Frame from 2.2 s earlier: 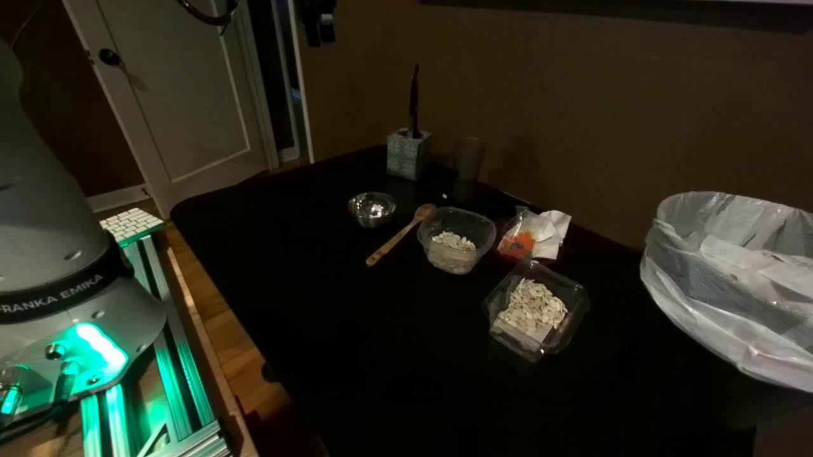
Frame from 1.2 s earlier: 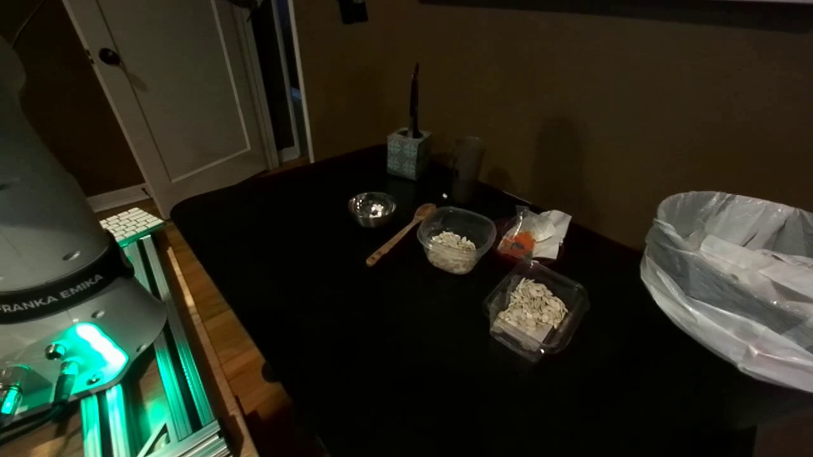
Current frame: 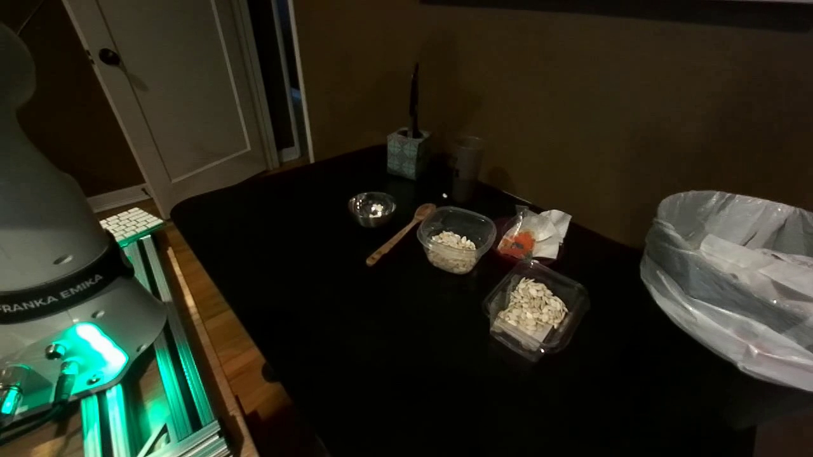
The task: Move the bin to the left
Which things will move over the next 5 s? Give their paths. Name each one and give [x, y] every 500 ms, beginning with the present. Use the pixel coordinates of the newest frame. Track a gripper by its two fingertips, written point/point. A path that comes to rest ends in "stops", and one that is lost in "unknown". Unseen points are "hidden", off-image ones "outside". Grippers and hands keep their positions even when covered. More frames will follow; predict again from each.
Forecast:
gripper: outside outside outside [720, 81]/[637, 84] [734, 157]/[654, 149] [739, 152]/[657, 146] [698, 153]/[625, 147] [683, 176]/[615, 165] [681, 194]/[613, 179] [676, 233]/[627, 217] [669, 232]/[658, 228]

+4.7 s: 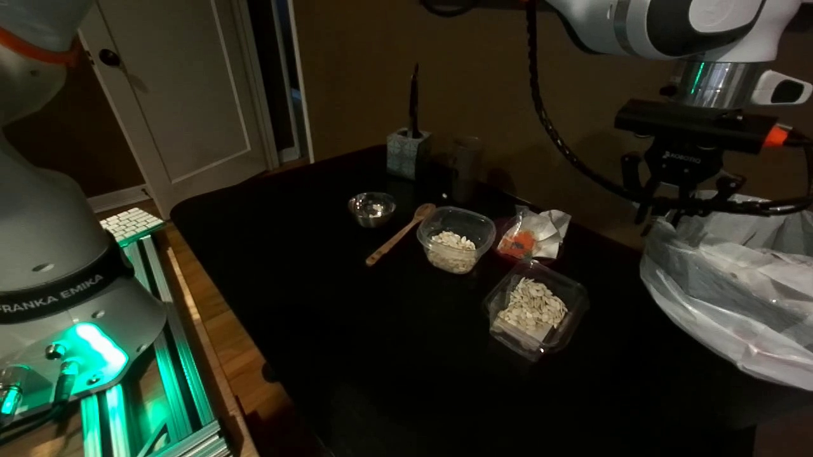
black bin with white liner: [734, 300] [738, 304] [743, 308] [751, 292] [745, 261] [745, 243] [681, 254] [586, 237] [524, 205] [471, 171] [418, 145]
gripper: [673, 235]/[641, 224] [672, 229]/[668, 228] [682, 230]/[677, 228] [714, 211]/[709, 210] [691, 165]/[686, 165] [700, 138]/[694, 140] [590, 178]/[584, 179] [456, 177]/[450, 178] [414, 173]/[409, 175] [390, 142]/[386, 143] [309, 75]/[306, 76]

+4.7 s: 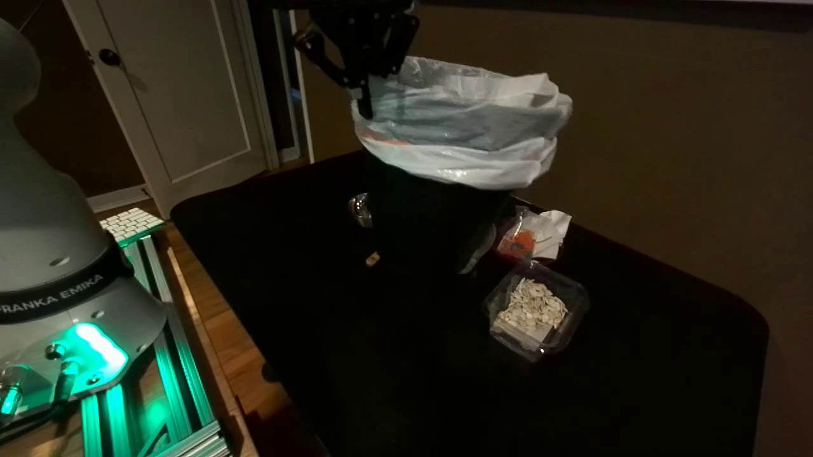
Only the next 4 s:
black bin with white liner: [453, 160] [400, 137] [344, 116] [283, 101] [272, 97] [280, 119] [284, 123] [292, 128] [301, 135]
gripper: [371, 114]/[367, 115] [297, 71]/[294, 73] [286, 71]/[283, 73] [249, 70]/[247, 71] [245, 78]/[244, 79] [262, 104]/[261, 105] [258, 105]/[257, 106] [280, 114]/[280, 115] [283, 112]/[281, 120]

